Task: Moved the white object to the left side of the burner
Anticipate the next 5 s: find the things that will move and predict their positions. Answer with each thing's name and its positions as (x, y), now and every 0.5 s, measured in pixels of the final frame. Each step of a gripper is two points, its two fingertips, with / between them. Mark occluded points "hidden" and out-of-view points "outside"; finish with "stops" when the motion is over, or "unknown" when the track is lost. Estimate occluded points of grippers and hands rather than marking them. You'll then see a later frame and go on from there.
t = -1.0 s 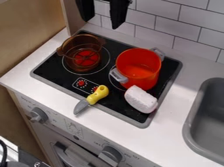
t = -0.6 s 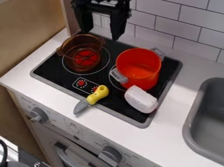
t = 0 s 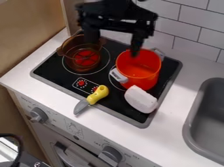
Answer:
white and red toy sushi: (141, 99) (141, 99) (141, 99) (141, 99) (141, 99) (141, 99) (141, 99) (141, 99) (142, 100) (140, 103) (128, 94)
black robot gripper: (92, 48)/(134, 57) (104, 64)/(149, 70) (107, 71)/(150, 71) (110, 78)/(152, 73) (116, 92)/(153, 79) (123, 104)/(155, 85) (128, 109)/(159, 91) (128, 112)/(157, 95) (129, 112)/(156, 97) (130, 113)/(153, 102) (117, 104)/(141, 95)

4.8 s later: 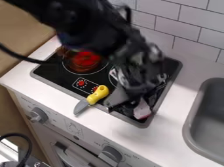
white and red toy sushi: (139, 105) (113, 80) (96, 66) (79, 53) (66, 51) (58, 65) (51, 75) (48, 83) (49, 89) (51, 89) (51, 90)
black robot gripper: (130, 115)/(151, 106) (101, 91)/(127, 81) (85, 77)/(109, 70) (69, 64)/(92, 59) (57, 60)/(78, 57) (49, 72)/(69, 70) (42, 81)/(61, 80) (38, 87)/(62, 85) (39, 91)/(66, 88) (37, 83)/(68, 79) (38, 76)/(72, 71)

